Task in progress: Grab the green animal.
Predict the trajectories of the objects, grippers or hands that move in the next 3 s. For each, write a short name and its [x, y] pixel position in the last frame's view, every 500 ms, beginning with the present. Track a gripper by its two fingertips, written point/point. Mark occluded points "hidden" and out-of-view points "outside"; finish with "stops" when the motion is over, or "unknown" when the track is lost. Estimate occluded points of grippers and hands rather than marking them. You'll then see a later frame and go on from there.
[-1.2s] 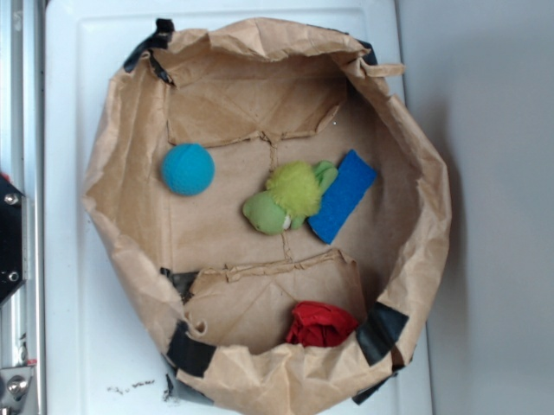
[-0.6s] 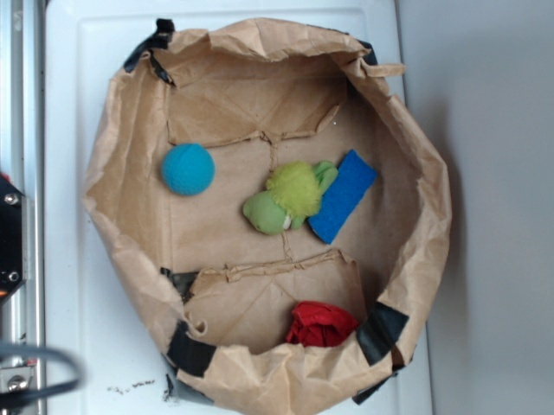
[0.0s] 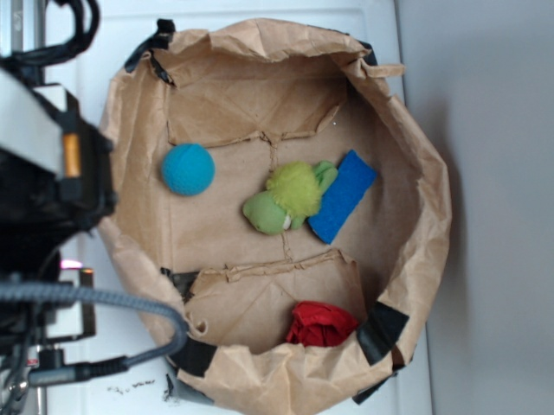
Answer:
black robot gripper: [87, 156]/[87, 235] [130, 145]/[126, 220] [209, 140]/[206, 207] [263, 161]/[265, 220] [289, 173]/[290, 218] [299, 182]/[299, 214] [286, 179]/[285, 211]

